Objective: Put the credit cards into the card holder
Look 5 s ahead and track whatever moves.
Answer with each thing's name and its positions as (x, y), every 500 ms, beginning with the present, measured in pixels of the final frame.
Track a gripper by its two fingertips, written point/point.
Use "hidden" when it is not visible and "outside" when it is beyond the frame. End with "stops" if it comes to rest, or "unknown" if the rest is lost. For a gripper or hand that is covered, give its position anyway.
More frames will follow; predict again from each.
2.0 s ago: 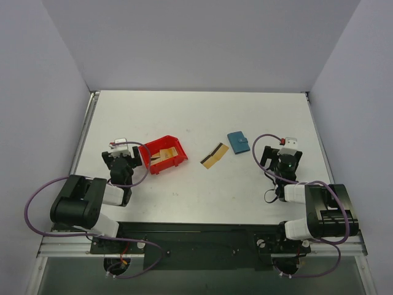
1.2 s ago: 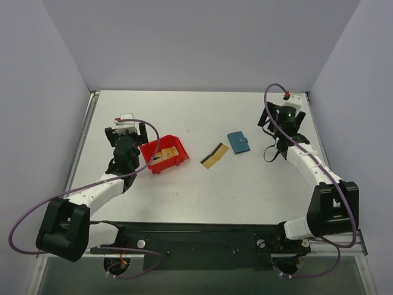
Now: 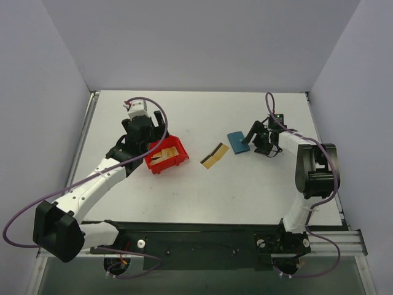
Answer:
robot's left gripper: (143, 130)/(164, 125) (149, 132)/(169, 128) (155, 133)/(174, 131) (165, 136)/(183, 134) (167, 136)/(185, 135) (168, 137)/(186, 137) (168, 137)/(186, 137) (169, 137)/(186, 137) (172, 138)/(189, 138) (176, 139)/(192, 139) (209, 131)/(221, 132)
robot's right gripper: (243, 143)/(254, 151) (243, 144)/(247, 148) (243, 149)/(244, 150) (241, 149)/(250, 156) (237, 138)/(250, 148) (236, 139)/(248, 146) (241, 143)/(244, 144) (242, 144)/(243, 145) (238, 138)/(250, 146) (235, 133)/(247, 141) (235, 134)/(246, 142)

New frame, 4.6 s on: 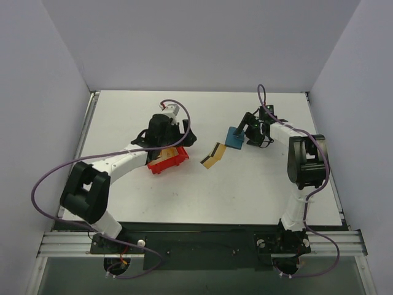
blue card holder: (235, 138) (235, 138) (235, 138) (235, 139) (236, 137) (229, 139) (215, 146) (208, 149) (205, 151) (204, 153) (206, 154)
robot's left gripper: (180, 138)/(196, 138) (212, 132)/(225, 134) (224, 138)/(233, 140) (226, 139)/(232, 140) (224, 140)/(233, 140) (200, 131)/(210, 133) (192, 146)/(202, 150) (195, 150)/(205, 153) (201, 153)/(203, 153) (199, 159)/(199, 159) (202, 159)/(202, 159)
robot's right gripper: (235, 134)/(247, 142) (235, 135)/(246, 142) (235, 135)/(243, 141) (240, 138)/(241, 139) (243, 138)/(244, 139) (237, 139)/(238, 140) (222, 148)/(223, 148) (218, 148)/(218, 148) (216, 150)/(216, 150) (215, 155)/(221, 154) (208, 159)/(215, 158)

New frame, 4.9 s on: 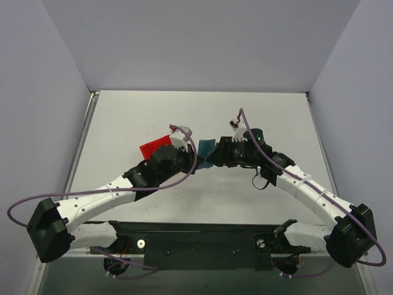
blue card holder: (206, 154) (206, 155) (207, 157) (207, 159) (207, 170) (207, 181) (208, 192) (211, 194) stops
robot's left gripper: (202, 158)/(202, 158) (204, 162)/(204, 162) (203, 163)/(203, 163) (203, 163)/(203, 163) (200, 174)/(200, 174) (203, 192)/(204, 192) (203, 195)/(206, 196) (199, 194)/(213, 197) (176, 166)/(196, 169) (162, 170)/(181, 171) (161, 172)/(180, 173)
robot's right gripper: (208, 159)/(215, 158) (207, 158)/(215, 157) (208, 158)/(211, 158) (218, 158)/(220, 158) (229, 151)/(238, 152) (235, 153)/(244, 155) (234, 153)/(243, 155) (233, 153)/(245, 156) (233, 146)/(252, 153) (228, 138)/(245, 145) (224, 142)/(238, 145)

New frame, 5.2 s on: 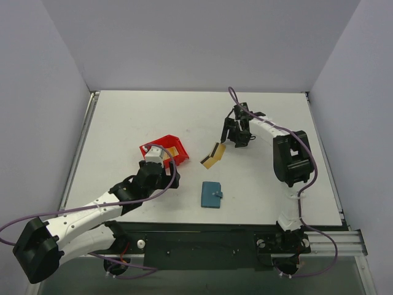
gold card with black stripe: (218, 151) (218, 151) (213, 152) (207, 155) (200, 160) (192, 166) (182, 171) (182, 171) (184, 171) stops
gold card with black stripe: (209, 161) (209, 161) (209, 161) (207, 163) (200, 167) (191, 171) (180, 174) stops
robot's left gripper: (160, 174)/(179, 175) (159, 174)/(178, 175) (159, 174)/(177, 175) (158, 175)/(177, 176) (157, 176)/(175, 176) (154, 178)/(172, 177) (152, 179)/(170, 177) (152, 179)/(169, 177) (156, 176)/(167, 174) (159, 175)/(163, 174) (161, 169)/(164, 169)
robot's right gripper: (222, 143)/(235, 146) (214, 148)/(226, 150) (209, 151)/(217, 151) (207, 155)/(213, 154) (198, 161)/(204, 160) (193, 169)/(198, 167) (185, 180)/(190, 178) (190, 182)/(195, 181) (183, 168)/(189, 166) (183, 161)/(188, 159) (183, 156)/(188, 155)

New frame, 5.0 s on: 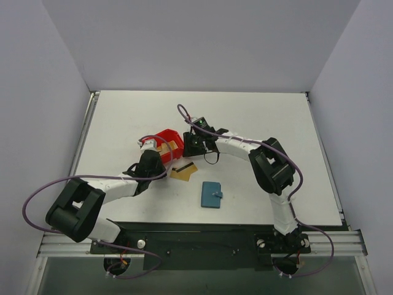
gold card with black stripe: (187, 170) (187, 170) (182, 175) (178, 180) (170, 186) (167, 187) (167, 187) (168, 192) (167, 202) (165, 207) (164, 209)
gold card with black stripe: (181, 175) (181, 175) (178, 176) (176, 178) (171, 182) (169, 183) (169, 183) (172, 189) (172, 199) (169, 205) (168, 206)
robot's left gripper: (162, 169)/(165, 169) (164, 171)/(167, 170) (167, 173)/(168, 172) (164, 178)/(166, 178) (161, 184)/(163, 184) (159, 175)/(161, 175) (161, 175)/(162, 174) (164, 179)/(165, 178) (165, 190)/(165, 190) (161, 196)/(163, 195) (156, 200)/(159, 199)
robot's right gripper: (183, 156)/(188, 155) (187, 161)/(192, 160) (185, 165)/(190, 164) (181, 173)/(185, 172) (174, 181)/(178, 180) (172, 183)/(177, 182) (173, 183)/(177, 182) (173, 184)/(177, 183) (173, 192)/(177, 191) (170, 201)/(174, 200) (177, 201)/(182, 200)

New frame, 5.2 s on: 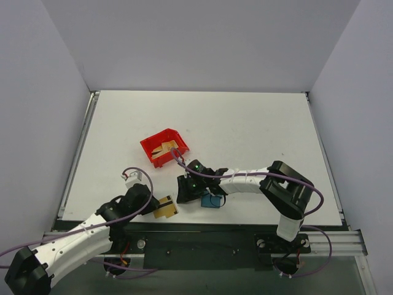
gold card with black stripe: (164, 210) (164, 210) (164, 210) (164, 210) (164, 210) (164, 210) (167, 212) (172, 215) (178, 216) stops
robot's left gripper: (155, 203)/(158, 202) (158, 208)/(161, 207) (158, 211)/(161, 210) (153, 203)/(156, 202) (152, 199)/(154, 198) (157, 201)/(157, 201) (159, 206)/(159, 206) (162, 212)/(162, 212) (171, 218)/(171, 218) (167, 217)/(167, 217) (172, 194)/(173, 194)
robot's right gripper: (178, 201)/(182, 200) (179, 202)/(184, 200) (180, 202)/(184, 200) (181, 201)/(186, 199) (182, 201)/(187, 199) (182, 201)/(187, 199) (183, 201)/(187, 199) (183, 201)/(187, 199) (183, 201)/(188, 199) (191, 206)/(199, 203) (188, 217)/(196, 215)

